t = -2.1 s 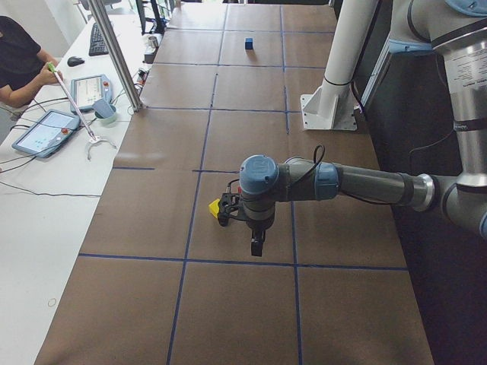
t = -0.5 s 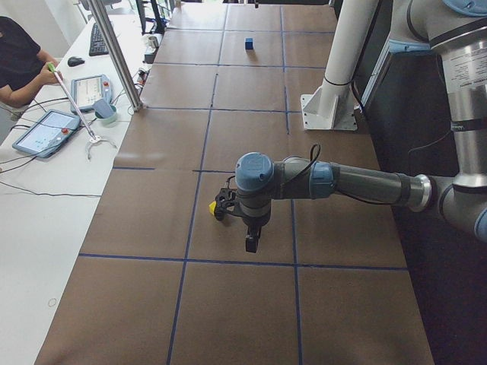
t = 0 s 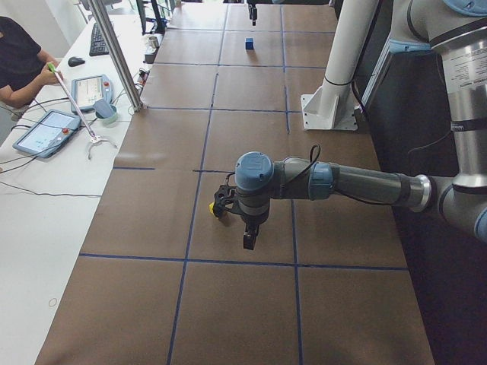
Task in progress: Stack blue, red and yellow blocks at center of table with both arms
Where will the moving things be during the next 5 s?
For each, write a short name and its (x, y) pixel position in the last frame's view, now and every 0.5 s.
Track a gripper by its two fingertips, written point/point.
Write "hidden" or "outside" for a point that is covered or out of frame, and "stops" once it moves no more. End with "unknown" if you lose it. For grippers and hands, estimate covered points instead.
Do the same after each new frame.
blue block: (249, 43) (249, 43) (249, 43) (249, 43) (247, 54) (245, 66) (243, 80) (242, 102) (242, 108) stops
robot's left gripper: (252, 245)/(258, 218) (249, 244)/(256, 218) (249, 243)/(256, 217) (249, 243)/(256, 216) (249, 241)/(256, 215) (248, 239)/(256, 213) (247, 233)/(255, 207) stops
robot's right gripper: (255, 25)/(252, 20) (251, 39)/(249, 32) (251, 43)/(250, 36) (250, 47)/(249, 40) (248, 47)/(247, 43) (243, 57)/(243, 54) (243, 85)/(243, 80) (241, 109)/(242, 103) (240, 113)/(242, 107) (241, 112)/(243, 105) (242, 110)/(244, 101)

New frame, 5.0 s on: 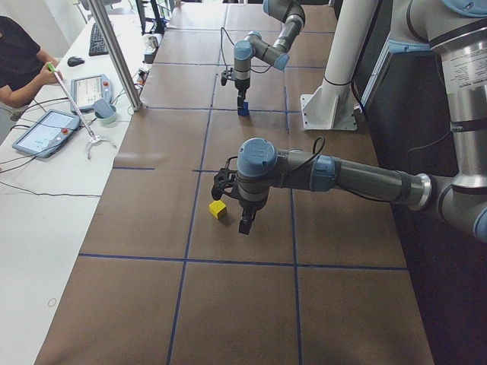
red block: hidden hidden (247, 190) (247, 190) (247, 190) (247, 190) (246, 186) (244, 156) (241, 128) (243, 112) (244, 97)
robot's left gripper: (247, 229)/(255, 203) (246, 224)/(253, 198) (235, 193)/(246, 172) (231, 189)/(245, 174) (236, 196)/(248, 181) (241, 195)/(253, 180) (243, 198)/(255, 183) (243, 180)/(250, 172) (242, 131)/(245, 122) (247, 106)/(249, 98) (247, 103)/(249, 96)
robot's right gripper: (242, 110)/(244, 101) (243, 101)/(246, 91) (246, 76)/(248, 69) (249, 69)/(250, 62) (249, 70)/(251, 62) (250, 70)/(251, 62) (250, 70)/(251, 63) (249, 68)/(250, 60) (245, 52)/(245, 45) (244, 44)/(243, 37) (245, 42)/(244, 35)

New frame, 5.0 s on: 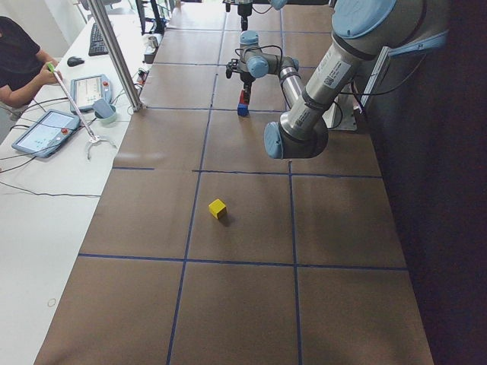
robot's left gripper: (247, 103)/(249, 96) (246, 105)/(248, 98) (245, 105)/(247, 98) (244, 106)/(246, 99) (242, 103)/(244, 92) (231, 98)/(234, 84) (217, 129)/(225, 115) (202, 180)/(218, 166) (198, 214)/(213, 198) (204, 215)/(218, 198) (211, 212)/(225, 197)
robot's right gripper: (245, 42)/(244, 35) (246, 40)/(246, 33) (247, 38)/(246, 31) (247, 39)/(246, 32) (247, 39)/(246, 32) (246, 36)/(245, 29) (244, 28)/(242, 20) (246, 22)/(244, 14) stops

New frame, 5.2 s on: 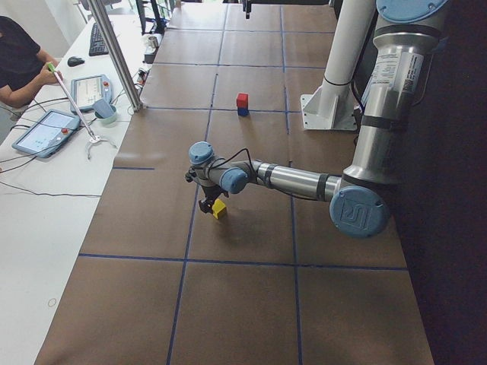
yellow block: (218, 208) (220, 208) (220, 174) (229, 136) (244, 94) (245, 89) (243, 90) stops
robot's left gripper: (213, 213)/(227, 198) (217, 214)/(230, 201) (217, 193)/(225, 184) (232, 133)/(235, 124) (245, 96)/(246, 88) (247, 92)/(248, 86) (245, 95)/(246, 89) (243, 97)/(245, 91) (243, 97)/(245, 91) (242, 97)/(245, 88) (238, 90)/(241, 78)

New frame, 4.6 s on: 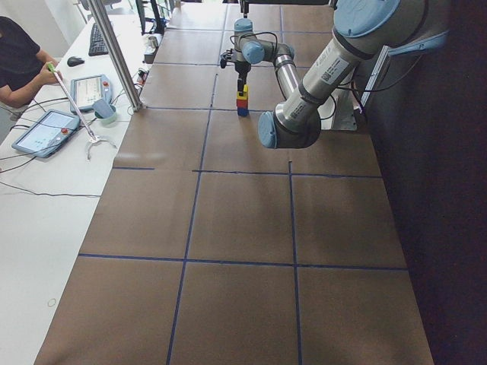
robot's left gripper: (241, 96)/(244, 85) (238, 91)/(241, 78) (236, 114)/(242, 100) (229, 167)/(239, 152) (223, 224)/(236, 202) (230, 270)/(240, 243) (237, 273)/(241, 244) (233, 267)/(238, 238) (234, 268)/(239, 240) (235, 269)/(240, 240) (244, 273)/(247, 245)
robot's right gripper: (246, 20)/(244, 14) (245, 20)/(243, 13) (240, 14)/(238, 7) (244, 8)/(241, 2) (254, 4)/outside (257, 2)/outside (257, 2)/outside (259, 3)/outside (263, 5)/outside (263, 3)/outside (262, 0)/outside

